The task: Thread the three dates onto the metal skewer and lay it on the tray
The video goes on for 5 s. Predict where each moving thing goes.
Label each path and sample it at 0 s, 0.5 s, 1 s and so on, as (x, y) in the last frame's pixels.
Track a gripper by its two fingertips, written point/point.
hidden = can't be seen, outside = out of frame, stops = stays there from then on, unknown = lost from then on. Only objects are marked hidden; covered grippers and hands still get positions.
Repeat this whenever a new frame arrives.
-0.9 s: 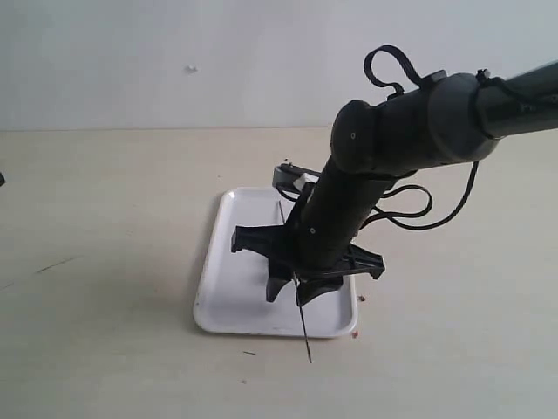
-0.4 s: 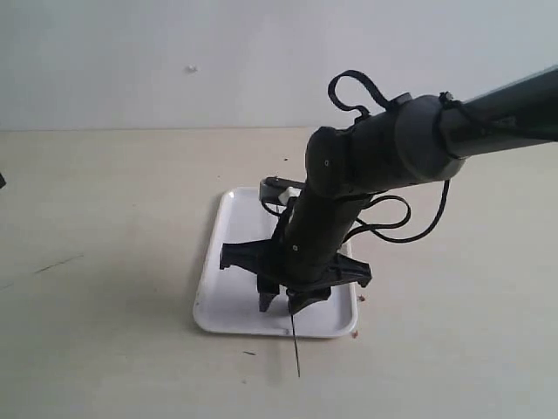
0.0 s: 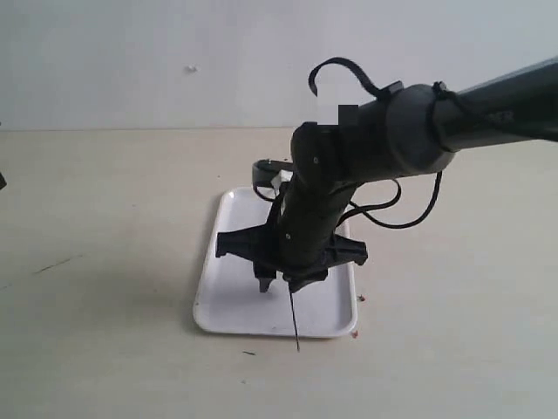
robot's right gripper: (259, 278)/(290, 280) (284, 274)/(317, 269) (332, 194)/(339, 192) (403, 158)/(403, 158) (451, 118)/(452, 118) outside outside outside outside stops

